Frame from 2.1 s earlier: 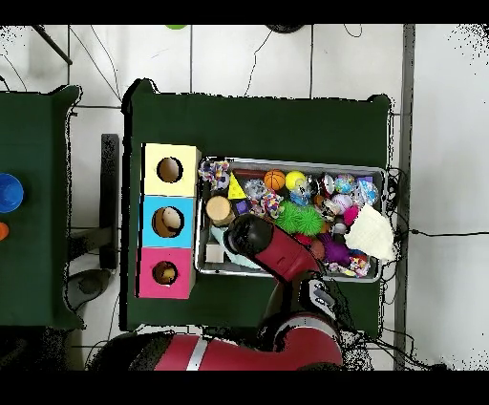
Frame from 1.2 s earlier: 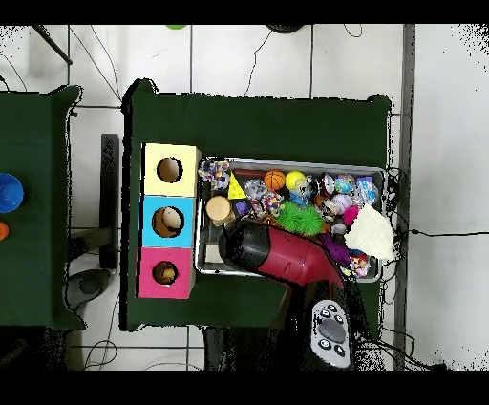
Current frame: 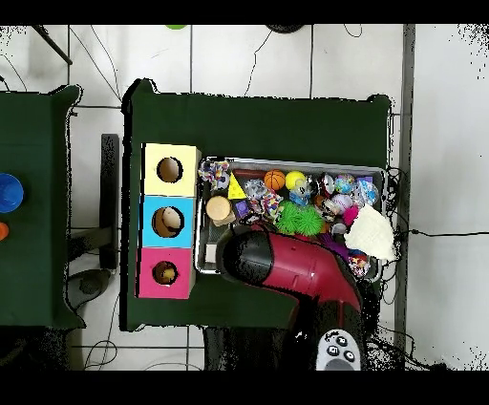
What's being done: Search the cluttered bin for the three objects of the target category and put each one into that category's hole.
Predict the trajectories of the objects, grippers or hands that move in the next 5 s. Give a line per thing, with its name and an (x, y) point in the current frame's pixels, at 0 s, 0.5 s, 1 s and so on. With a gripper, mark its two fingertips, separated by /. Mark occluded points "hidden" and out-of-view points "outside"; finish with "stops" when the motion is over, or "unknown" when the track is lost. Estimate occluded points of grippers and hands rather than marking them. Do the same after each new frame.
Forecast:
light blue cloth: hidden (283, 252) (297, 253) (299, 251) (300, 251) (301, 250) (303, 248) (302, 246) (300, 244) (294, 243) (279, 245)
gripper: (272, 226)/(276, 229) (319, 234)/(323, 237) (336, 239)/(340, 243) (327, 234)/(339, 245) (321, 229)/(334, 239) (317, 231)/(329, 241) (309, 239)/(321, 249) (301, 245)/(313, 254) (300, 250)/(300, 250) (296, 249)/(296, 249) (275, 253)/(275, 253)

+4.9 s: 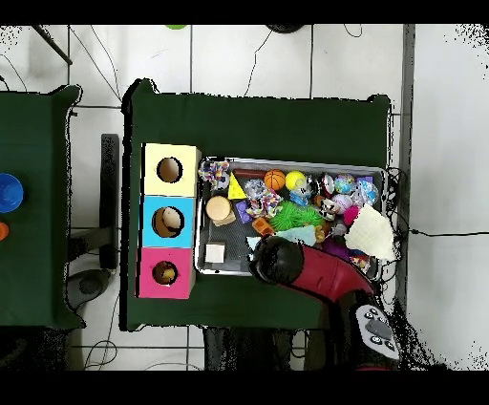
light blue cloth: (283, 245) (263, 245) (258, 248) (254, 248) (254, 248) (252, 251) (251, 253) (254, 254) (265, 251) (274, 251) (274, 252)
gripper: (279, 252)/(279, 252) (261, 256)/(261, 256) (251, 256)/(251, 257) (235, 253)/(246, 263) (231, 248)/(242, 257) (244, 224)/(255, 233) (254, 215)/(265, 224) (274, 229)/(285, 239) (305, 241)/(315, 252) (316, 251)/(325, 263) (310, 250)/(320, 262)

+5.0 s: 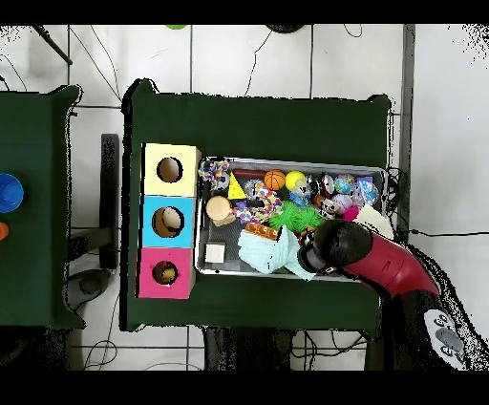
gripper: (310, 250)/(320, 262) (303, 246)/(313, 257) (303, 240)/(313, 251) (305, 225)/(316, 236) (312, 217)/(323, 227) (317, 227)/(328, 237) (317, 234)/(327, 244) (315, 237)/(325, 247) (319, 243)/(319, 243) (316, 243)/(317, 243) (314, 241)/(314, 241)

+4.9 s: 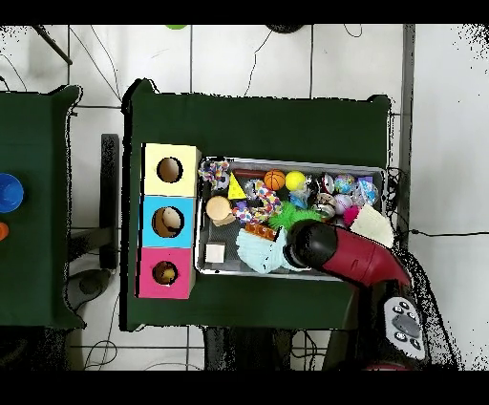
green spiky ball: (306, 222) (297, 220) (270, 217) (250, 215) hidden hidden hidden (226, 232) stops
multicolored dotted cloth: (261, 206) (260, 205) (258, 203) (255, 201) (250, 200) stops
gripper: (314, 242)/(314, 242) (307, 236)/(307, 236) (286, 232)/(286, 232) (260, 230)/(260, 230) (241, 228)/(252, 236) (239, 229)/(252, 238) (241, 229)/(253, 238) (257, 221)/(269, 231) (270, 215)/(282, 225) (266, 216)/(278, 227) (255, 229)/(266, 239)

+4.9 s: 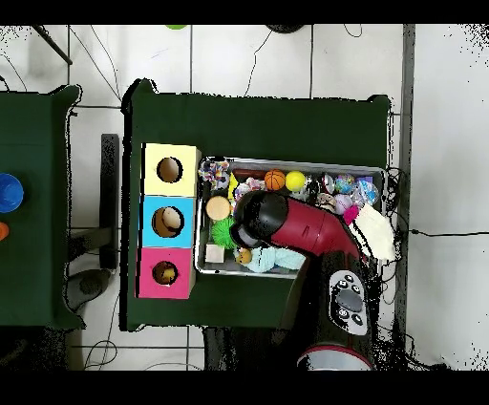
gripper: (258, 225)/(269, 235) (244, 241)/(256, 251) (236, 249)/(247, 258) (232, 249)/(243, 258) (242, 257)/(254, 266) (252, 257)/(264, 266) (255, 251)/(266, 260) (251, 237)/(262, 246) (246, 237)/(257, 246) (243, 249)/(255, 257) (247, 253)/(249, 254)

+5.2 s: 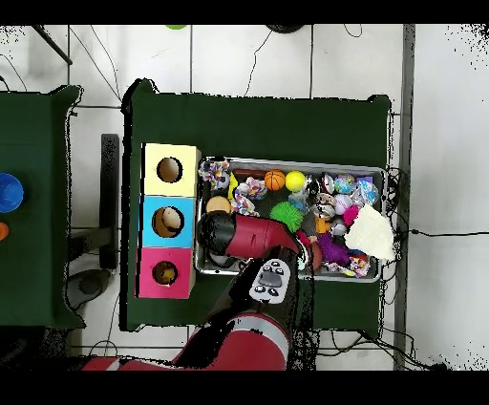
light blue cloth: (275, 247) (275, 247) (275, 247) (275, 247) hidden (267, 252) (267, 251) (266, 252) (266, 253) (267, 255) (269, 256)
gripper: (248, 254)/(248, 254) (252, 248)/(252, 248) (250, 239)/(262, 246) (255, 245)/(266, 253) (262, 250)/(273, 258) (257, 242)/(268, 251) (251, 231)/(261, 241) (244, 232)/(254, 242) (243, 235)/(253, 244) (247, 242)/(254, 248) (253, 257)/(253, 257)

